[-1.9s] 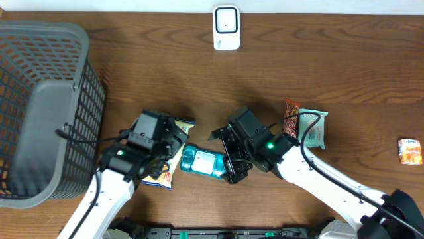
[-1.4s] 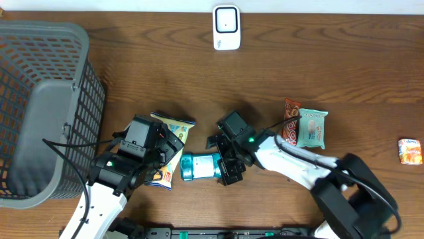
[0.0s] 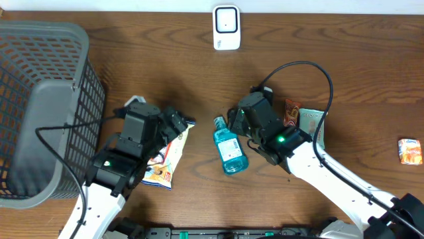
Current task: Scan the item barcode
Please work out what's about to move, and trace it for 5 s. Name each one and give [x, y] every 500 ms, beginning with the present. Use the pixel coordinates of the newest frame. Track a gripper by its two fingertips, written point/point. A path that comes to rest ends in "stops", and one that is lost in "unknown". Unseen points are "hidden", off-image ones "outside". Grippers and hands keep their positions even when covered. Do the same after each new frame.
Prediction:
teal mouthwash bottle: [229, 147] [229, 147] [229, 147] [227, 133] [221, 108] [217, 81] [217, 59] [220, 61] [223, 62] [215, 67] [216, 66]
robot's left gripper: [156, 131]/[180, 111] [144, 111]/[173, 94] [128, 95]/[162, 80] [125, 98]/[160, 82] [117, 97]/[153, 81] [111, 97]/[147, 79] [105, 93]/[141, 74] [104, 92]/[140, 73] [104, 92]/[140, 73] [110, 91]/[146, 71] [110, 91]/[146, 71]
robot's right gripper: [228, 113]/[246, 117] [215, 129]/[243, 120] [214, 144]/[231, 137] [215, 130]/[231, 124] [211, 102]/[227, 96] [211, 64]/[229, 61] [212, 54]/[230, 51] [214, 57]/[231, 57] [217, 54]/[234, 56] [206, 61]/[224, 62] [213, 57]/[230, 59]

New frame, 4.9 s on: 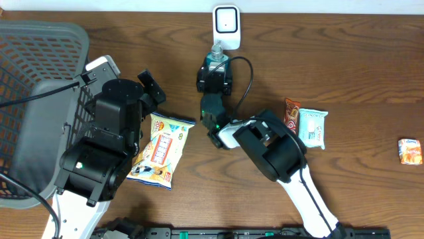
teal mouthwash bottle: [216, 66] [218, 65] [220, 64] [223, 62] [223, 62] [223, 62] [223, 62] [223, 62] [222, 63] [221, 64] [226, 75]
robot's left gripper: [110, 91]/[146, 71] [110, 91]/[146, 72] [108, 91]/[144, 71] [101, 87]/[142, 71] [109, 106]/[166, 112] [120, 87]/[186, 88] [60, 35]/[121, 27] [3, 65]/[72, 52] [13, 60]/[80, 49] stops
robot's right gripper: [210, 59]/[228, 61] [213, 62]/[235, 65] [208, 74]/[235, 72] [206, 83]/[240, 76] [227, 95]/[257, 80] [229, 102]/[257, 86] [242, 85]/[274, 70] [221, 60]/[247, 45] [207, 62]/[230, 46] [211, 60]/[220, 54] [219, 74]/[224, 71]

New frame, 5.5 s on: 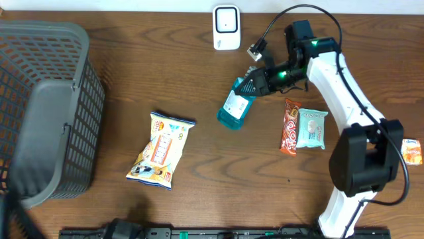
teal mouthwash bottle: [238, 101] [234, 124] [223, 133] [223, 132] [238, 111] [252, 90] hidden [235, 9] [285, 25] [364, 45] hidden
robot's left gripper: outside/[9, 187] outside outside outside outside [93, 136]/[140, 150] [112, 139]/[151, 148] [115, 142]/[153, 151] [116, 143]/[153, 151] [125, 160]/[159, 165] [129, 179]/[161, 182]
robot's right gripper: [237, 92]/[241, 91] [234, 113]/[236, 112] [221, 125]/[223, 123] [220, 127]/[222, 125] [228, 121]/[230, 118] [247, 82]/[254, 78] [245, 18]/[255, 14] [224, 5]/[229, 0] [244, 22]/[247, 16] [381, 46]/[391, 44] [406, 84]/outside

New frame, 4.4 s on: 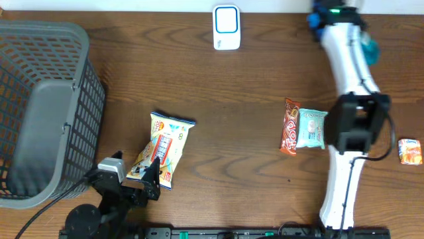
red candy bar: [290, 127] [290, 127] [290, 127] [290, 127] [290, 127] [265, 126] [220, 135] [233, 136] [244, 138] [243, 128] [243, 90]
robot's left gripper: [122, 153]/[157, 159] [129, 179]/[161, 182] stops
robot's right gripper: [365, 33]/[374, 30] [417, 97]/outside [328, 18]/[371, 20] [270, 120]/[295, 123] [281, 126]/[297, 129] [256, 129]/[256, 129] [217, 134]/[217, 134] [229, 131]/[229, 131] [241, 133]/[241, 133] [238, 123]/[238, 123] [247, 77]/[247, 77]

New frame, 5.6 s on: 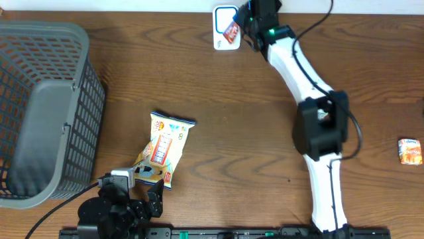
red candy bar: [233, 29] [257, 31] [329, 48] [387, 108] stops
mint green wipes packet: [311, 129] [311, 129] [311, 129] [311, 129] [311, 129] [311, 129] [311, 129] [312, 129] [301, 130] [257, 132] [248, 137]
robot's right gripper: [242, 11]/[242, 11] [240, 12]/[240, 12] [349, 41]/[349, 41] [395, 83]/[415, 99] [382, 57]/[410, 84] [305, 89]/[335, 104] [284, 121]/[309, 133] [298, 114]/[323, 126] [312, 123]/[312, 123] [238, 133]/[238, 133] [229, 126]/[229, 126]

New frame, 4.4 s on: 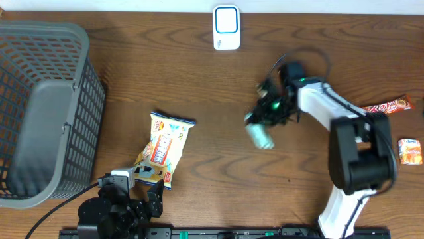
mint green wipes packet: [258, 131] [249, 136] [240, 141] [245, 144] [248, 147] [250, 147] [258, 146] [260, 144] [260, 126] [250, 114] [212, 88]
robot's right gripper: [249, 123]/[249, 123] [230, 127]/[230, 127] [231, 131]/[233, 132] [236, 134]/[250, 136] [250, 142]/[273, 138] [240, 152]/[270, 142] [242, 147]/[260, 140] [260, 146]/[261, 146] [255, 129]/[255, 129] [243, 116]/[244, 116] [215, 99]/[215, 99]

